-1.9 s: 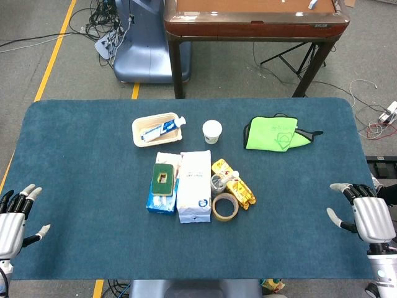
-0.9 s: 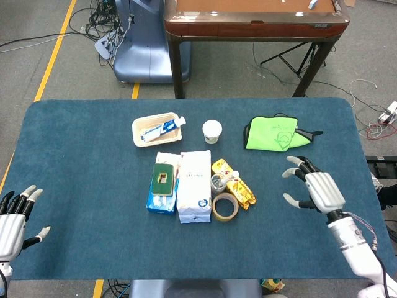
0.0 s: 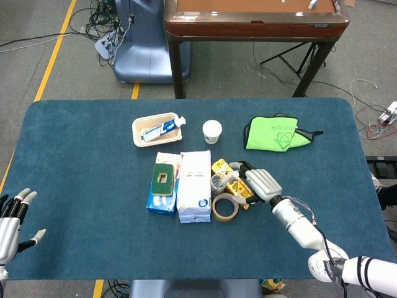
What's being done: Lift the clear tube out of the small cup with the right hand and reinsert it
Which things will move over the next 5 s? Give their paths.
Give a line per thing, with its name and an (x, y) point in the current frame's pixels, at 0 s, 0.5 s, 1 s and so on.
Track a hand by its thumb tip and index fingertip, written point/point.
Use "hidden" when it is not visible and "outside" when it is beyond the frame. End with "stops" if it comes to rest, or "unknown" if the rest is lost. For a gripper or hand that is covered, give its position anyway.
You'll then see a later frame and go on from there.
clear tube with white cap: (226, 180) (221, 183) (217, 185) (216, 185) (216, 185) (215, 183) (219, 176) (229, 164) (244, 159) (252, 161) (261, 163)
left robot hand: (45, 230)/(36, 192) (43, 230)/(34, 193) (43, 231)/(33, 193) (44, 230)/(35, 193) (43, 231)/(34, 193) (43, 231)/(34, 194) (44, 230)/(34, 193) (45, 229)/(36, 192) (48, 230)/(39, 192) (50, 230)/(42, 192) (51, 229)/(44, 192)
right robot hand: (233, 197)/(230, 176) (224, 194)/(222, 177) (220, 191)/(218, 177) (219, 189)/(218, 177) (217, 188)/(216, 178) (215, 186)/(215, 176) (219, 180)/(218, 166) (229, 168)/(228, 157) (243, 163)/(243, 155) (251, 164)/(250, 157) (260, 166)/(260, 159)

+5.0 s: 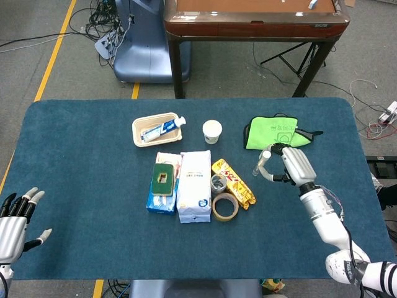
clear tube with white cap: (261, 163) (256, 166) (261, 166) (260, 163) (260, 164) (259, 165) (264, 165) (247, 163) (235, 166) (226, 170) (222, 171)
right robot hand: (260, 166)/(260, 159) (254, 166)/(254, 161) (260, 168)/(259, 160) (260, 165)/(257, 159) (259, 165)/(257, 159) (259, 166)/(257, 160) (262, 166)/(262, 160) (243, 168)/(241, 161) (233, 170)/(232, 163) (226, 174)/(224, 165) (223, 179)/(221, 166)

